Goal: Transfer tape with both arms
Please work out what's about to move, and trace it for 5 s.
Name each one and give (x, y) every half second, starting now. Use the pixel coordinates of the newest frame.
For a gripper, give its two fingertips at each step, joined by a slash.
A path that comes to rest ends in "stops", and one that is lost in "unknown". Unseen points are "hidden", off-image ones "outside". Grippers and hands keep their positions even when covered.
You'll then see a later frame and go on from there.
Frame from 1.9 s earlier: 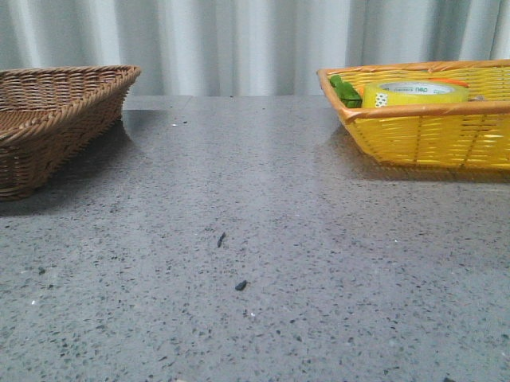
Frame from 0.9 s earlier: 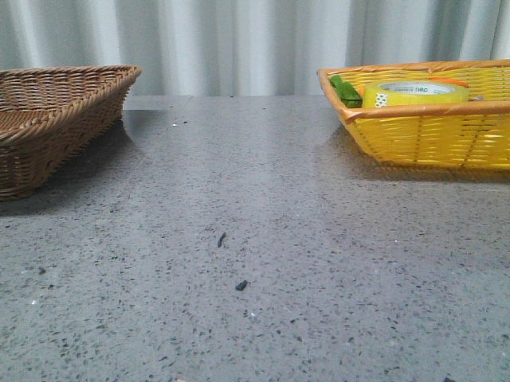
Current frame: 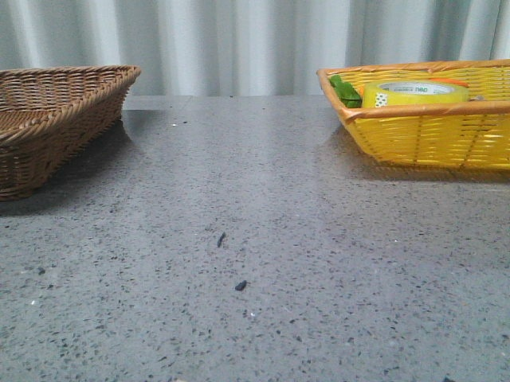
yellow tape roll: (415, 110) (415, 110) (415, 110) (415, 110) (415, 110) (416, 109) (418, 104) hidden (242, 114) (237, 129) (237, 129)
right gripper: outside outside outside outside outside (363, 76)/(406, 77) (371, 90)/(394, 85) outside (191, 83)/(220, 78) (171, 6)/(232, 16) outside

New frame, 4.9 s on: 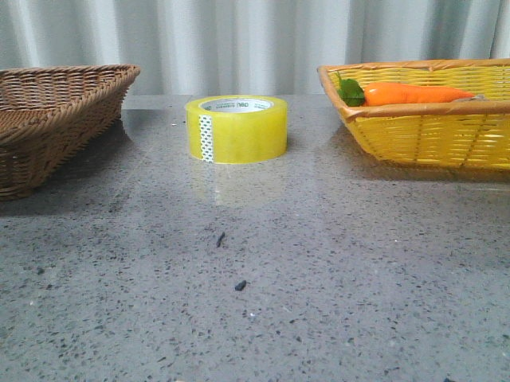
yellow tape roll: (237, 129) (237, 129) (237, 129) (237, 129) (237, 129) (237, 129) (237, 129) (235, 133) hidden hidden (15, 44)
left gripper: outside outside (183, 97)/(226, 89) (191, 102)/(231, 95) (192, 99)/(238, 93) (174, 88)/(230, 85) (171, 90)/(226, 87) (185, 105)/(214, 102) outside outside outside

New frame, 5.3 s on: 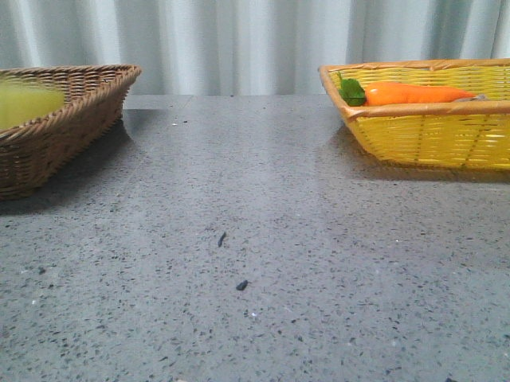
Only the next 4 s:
yellow tape roll: (16, 111) (0, 118) stops

